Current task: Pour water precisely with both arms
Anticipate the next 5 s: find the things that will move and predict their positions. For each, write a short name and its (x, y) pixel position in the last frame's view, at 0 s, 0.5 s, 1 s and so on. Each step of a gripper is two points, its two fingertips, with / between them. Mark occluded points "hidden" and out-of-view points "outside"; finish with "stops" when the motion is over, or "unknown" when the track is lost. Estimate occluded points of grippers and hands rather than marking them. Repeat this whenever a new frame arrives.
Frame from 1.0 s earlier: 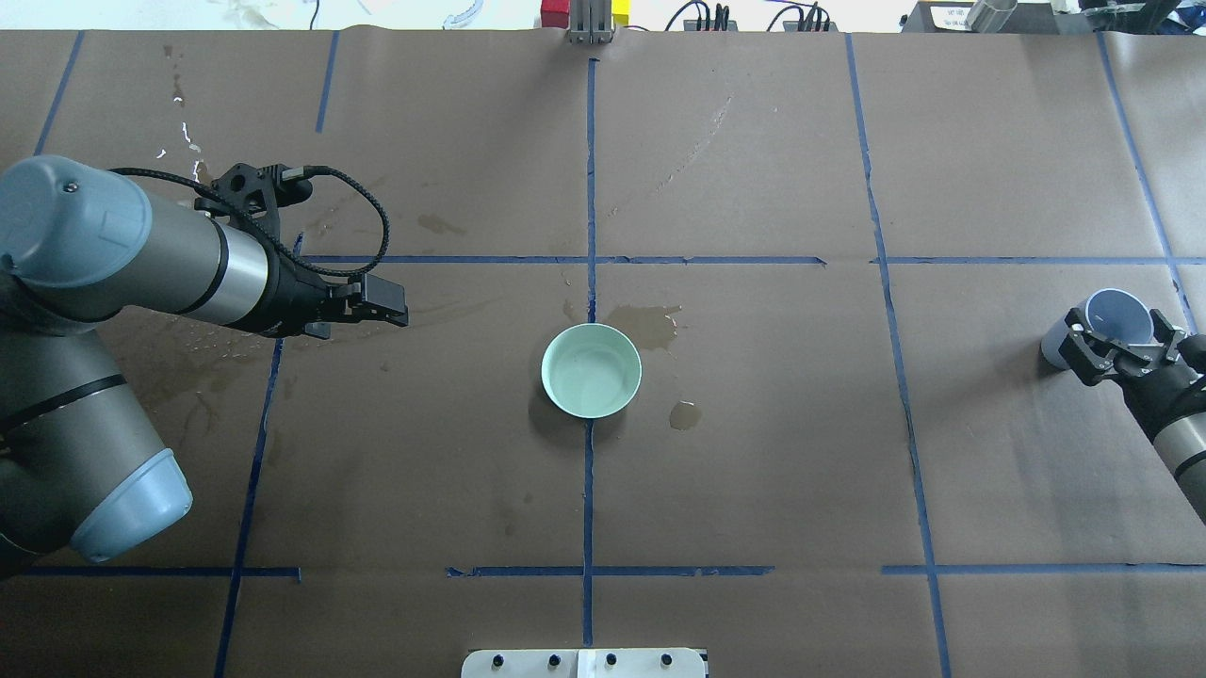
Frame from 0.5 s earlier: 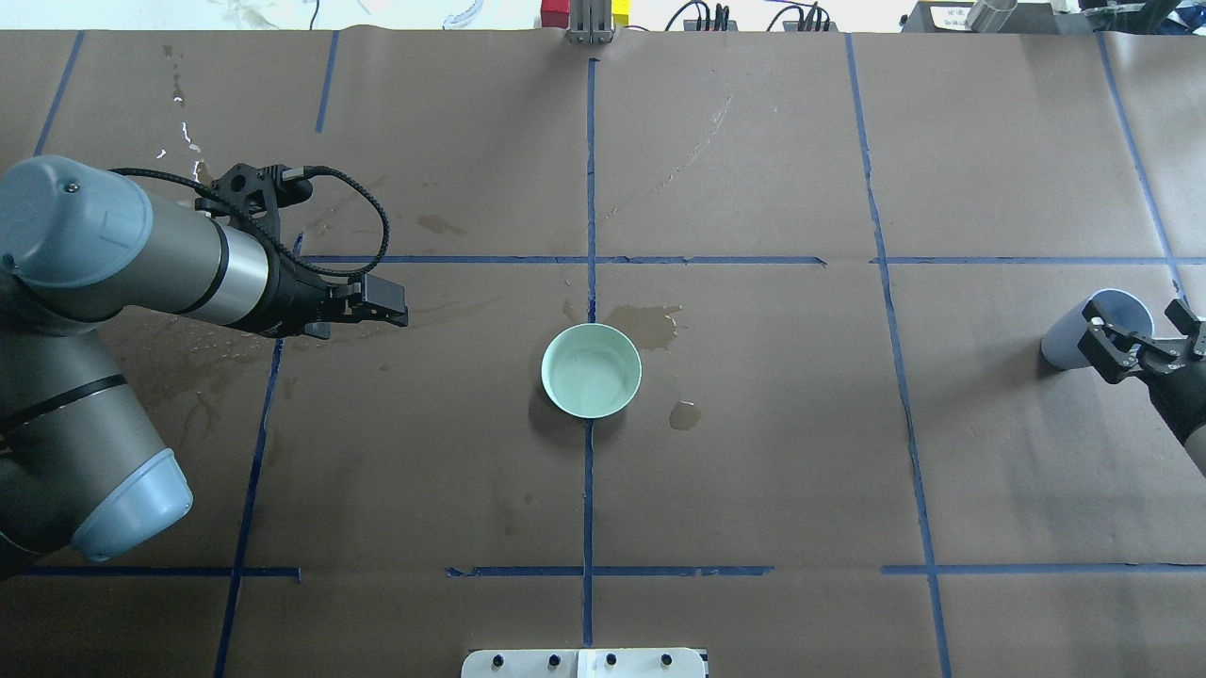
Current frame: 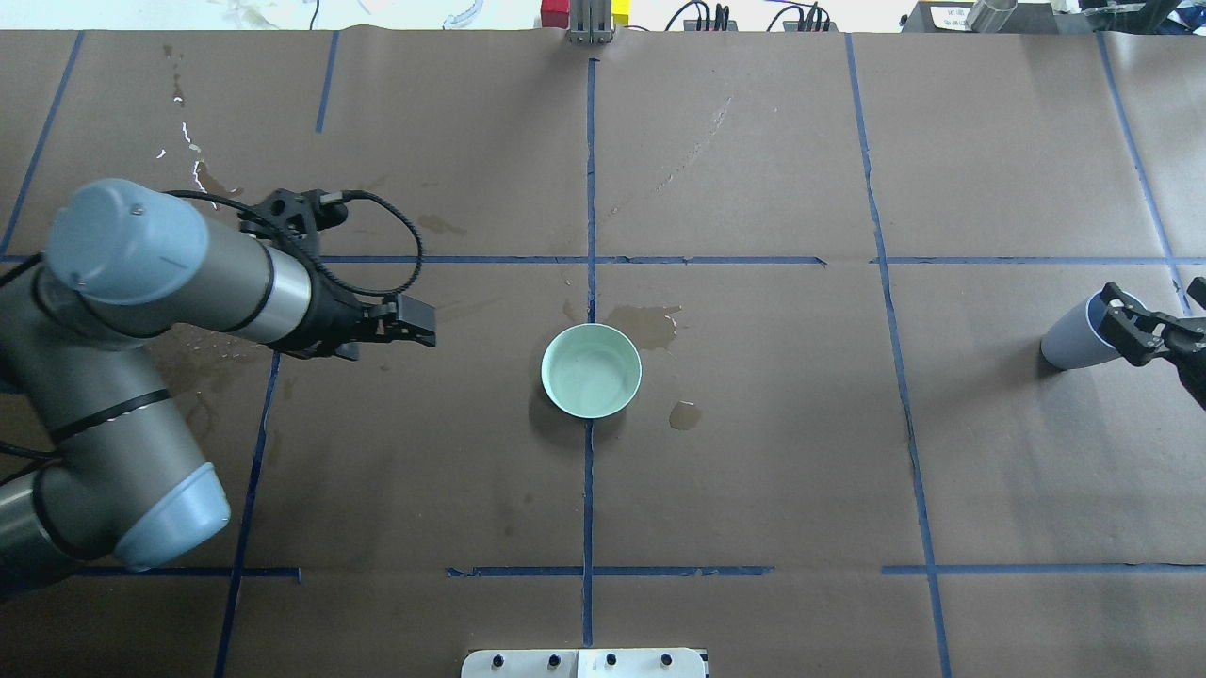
pale green bowl: (592, 371) (592, 371) (592, 371) (590, 370) (586, 368) (527, 358) (415, 344) (271, 350) (162, 363) (108, 373) (92, 376)
robot's left gripper: (363, 349)/(434, 336) (444, 358)/(515, 342) (492, 379)/(561, 365) (518, 394)/(577, 378) (539, 391)/(556, 387) (502, 369)/(504, 368) (374, 350)/(376, 350) (222, 349)/(224, 350) (108, 359)/(110, 360) (66, 367)/(67, 367) (36, 366)/(46, 368)
robot's right gripper: (1111, 287)/(1192, 283) (1171, 236)/outside outside outside outside outside outside outside outside outside outside

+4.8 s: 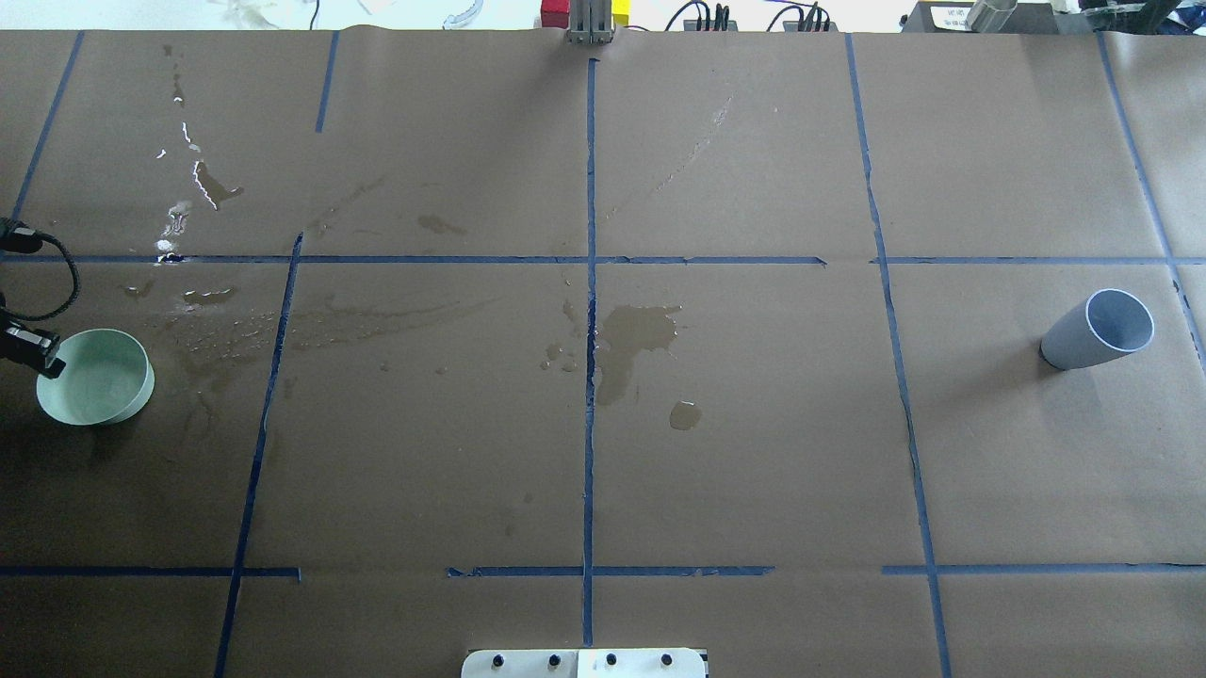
robot's left gripper: (53, 371)/(56, 371) outside/(18, 340) outside outside outside outside outside outside outside outside outside

